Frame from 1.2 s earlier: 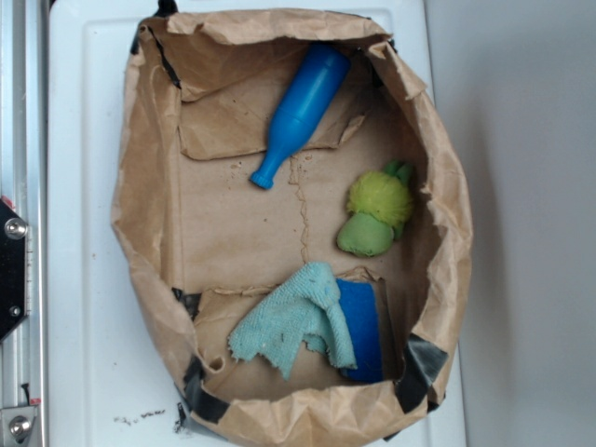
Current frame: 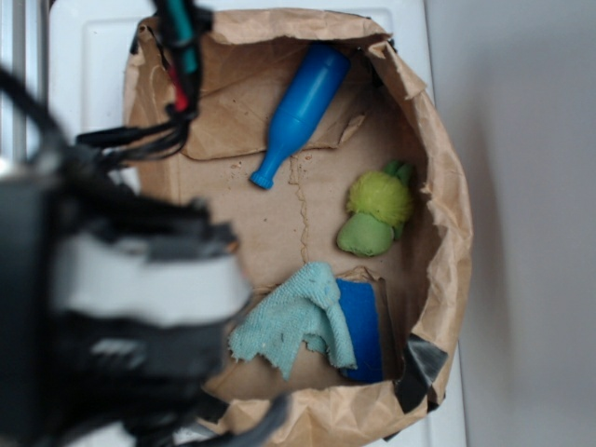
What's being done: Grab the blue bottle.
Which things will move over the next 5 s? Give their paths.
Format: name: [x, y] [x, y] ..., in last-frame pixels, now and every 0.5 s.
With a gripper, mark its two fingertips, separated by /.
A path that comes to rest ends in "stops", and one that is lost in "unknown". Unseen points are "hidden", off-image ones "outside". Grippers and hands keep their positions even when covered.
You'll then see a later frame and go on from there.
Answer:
blue plastic bottle: [304, 110] [304, 110] [304, 110] [302, 110] [301, 110] [299, 111] [298, 111] [298, 111] [292, 112] [281, 113] [271, 113]
black robot gripper: outside outside [308, 246]/[273, 107] [340, 229]/[292, 103] [372, 213]/[312, 98] [403, 196]/[331, 94] [376, 174]/[290, 88] [340, 157]/[245, 87] [320, 168]/[243, 98] [295, 181]/[232, 101] [272, 183]/[228, 82]

